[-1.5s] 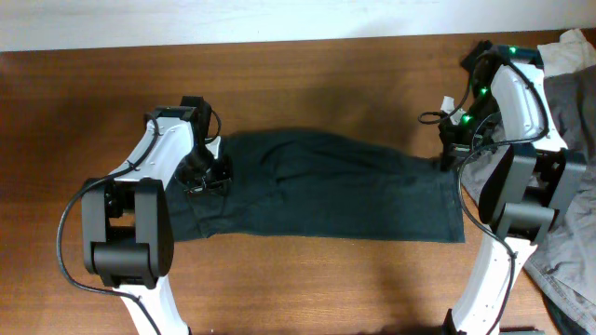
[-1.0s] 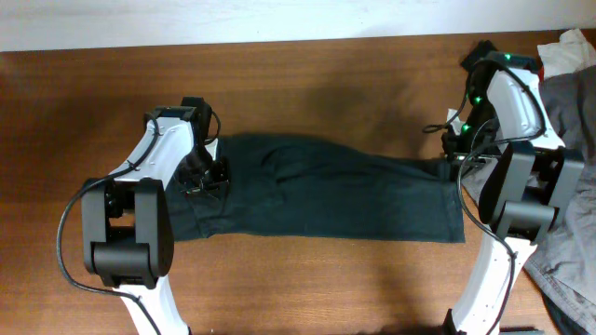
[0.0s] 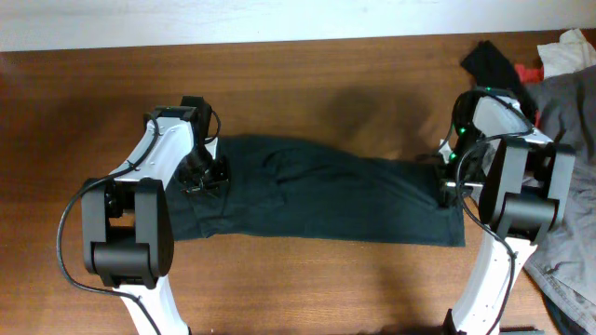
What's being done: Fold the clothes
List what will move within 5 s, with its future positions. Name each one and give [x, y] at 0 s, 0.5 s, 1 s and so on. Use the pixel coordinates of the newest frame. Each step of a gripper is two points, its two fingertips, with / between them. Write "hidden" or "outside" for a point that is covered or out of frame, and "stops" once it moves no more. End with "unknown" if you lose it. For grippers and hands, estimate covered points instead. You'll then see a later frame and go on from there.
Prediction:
robot's left gripper: [218, 194]/[218, 194] [218, 188]/[218, 188] [209, 137]/[209, 137] [256, 164]/[265, 165] [264, 183]/[283, 185] [264, 193]/[283, 195] [265, 193]/[284, 194] [267, 198]/[279, 198] [251, 202]/[252, 202] [231, 193]/[232, 193] [214, 202]/[215, 202]
robot's right gripper: [446, 207]/[446, 207] [435, 198]/[463, 201] [413, 136]/[459, 134] [382, 133]/[425, 131] [382, 133]/[425, 131] [382, 133]/[426, 131] [382, 133]/[426, 131] [384, 135]/[427, 133] [385, 136]/[429, 134] [381, 135]/[423, 134] [389, 165]/[425, 166]

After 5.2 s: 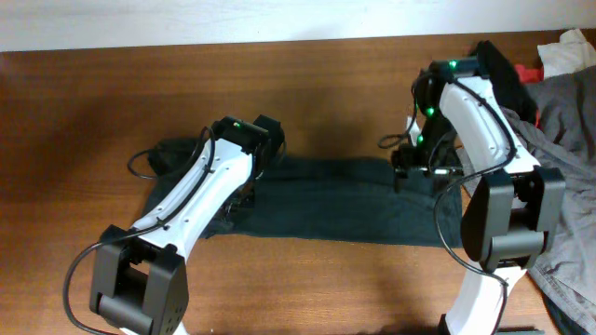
robot's left gripper: [209, 208]/[211, 208] [190, 211]/[193, 211] [193, 212]/[194, 212] [199, 212]/[199, 212] stops
robot's right gripper: [399, 193]/[434, 195] [412, 193]/[440, 194] [413, 211]/[439, 214] [416, 223]/[427, 224] [414, 226]/[446, 231] [422, 220]/[449, 231] [421, 216]/[446, 227] [429, 209]/[452, 219] [475, 192]/[492, 202] [441, 219]/[460, 232] [437, 221]/[453, 234]

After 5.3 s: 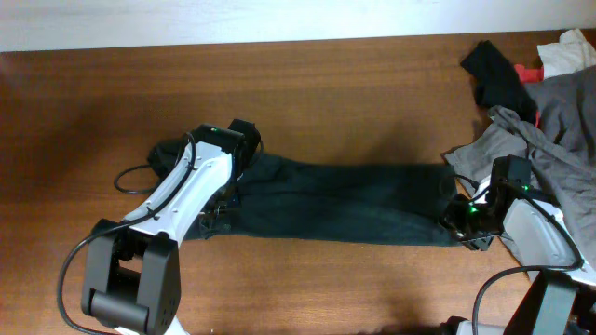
robot's left gripper: [200, 213]/[201, 213] [200, 213]/[201, 213] [200, 213]/[201, 213] [200, 213]/[201, 212] [200, 213]/[201, 213] [200, 213]/[201, 213] [200, 213]/[201, 213] [201, 212]/[201, 212] [197, 216]/[197, 216] [198, 230]/[198, 230] [185, 236]/[209, 234]
robot's right gripper: [436, 221]/[451, 233] [437, 219]/[450, 229] [438, 216]/[450, 227] [438, 213]/[450, 224] [438, 213]/[450, 224] [438, 220]/[447, 228] [444, 222]/[444, 222] [460, 215]/[460, 215] [463, 228]/[463, 228] [462, 231]/[462, 231] [454, 218]/[476, 231]

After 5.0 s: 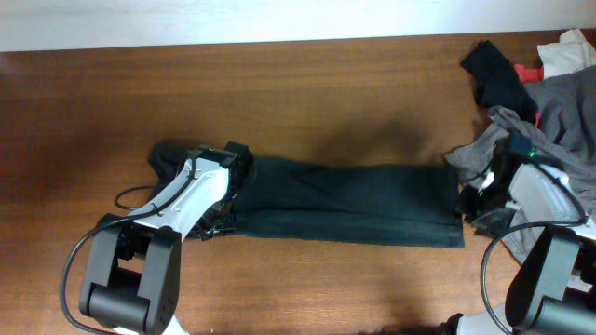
robot's left gripper: [185, 236]/[209, 234] [195, 176]/[207, 175] [209, 181]/[209, 181] [192, 208]/[200, 208] [209, 187]/[209, 187] [234, 181]/[234, 181] [237, 191]/[237, 191] [236, 191]/[236, 191] [235, 194]/[235, 194] [250, 186]/[250, 186] [261, 188]/[261, 188]
robot's right gripper: [454, 218]/[476, 231] [425, 176]/[443, 184] [383, 184]/[384, 184] [352, 189]/[352, 189] [333, 197]/[333, 197] [325, 199]/[325, 199] [325, 201]/[325, 201] [331, 217]/[331, 217] [321, 217]/[321, 217] [309, 193]/[309, 193] [299, 204]/[299, 204]

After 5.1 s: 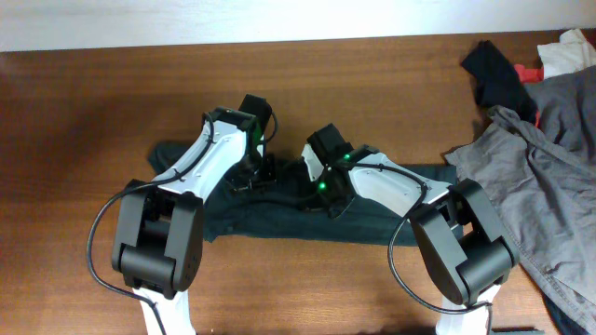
robot's left gripper: [261, 189]/[261, 189] [257, 192]/[257, 192] [238, 185]/[238, 185] [258, 188]/[258, 188] [260, 193]/[260, 193] [255, 212]/[255, 212] [255, 212]/[255, 212] [255, 212]/[255, 212] [205, 171]/[205, 171] [153, 196]/[163, 191] [179, 213]/[189, 208]
robot's right gripper: [301, 209]/[301, 209] [303, 236]/[303, 236] [308, 247]/[308, 247] [334, 210]/[334, 210] [345, 209]/[345, 209] [353, 223]/[353, 223] [363, 240]/[363, 240] [395, 213]/[395, 213] [420, 202]/[427, 204] [400, 194]/[443, 201] [400, 194]/[443, 201]

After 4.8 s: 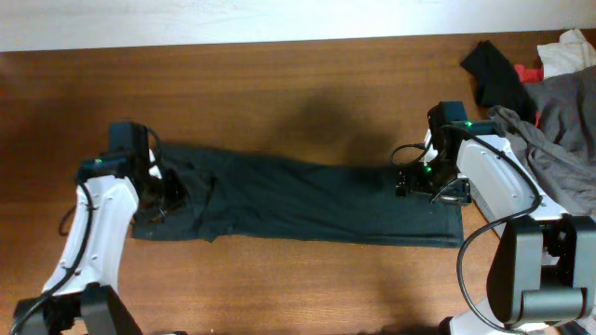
robot's left gripper: [173, 208]/[182, 203] [188, 214]/[200, 208] [188, 218]/[200, 213] [192, 216]/[203, 211] [195, 213]/[202, 210] [194, 213]/[204, 209] [198, 213]/[198, 213] [197, 215]/[197, 215] [192, 211]/[192, 211] stops

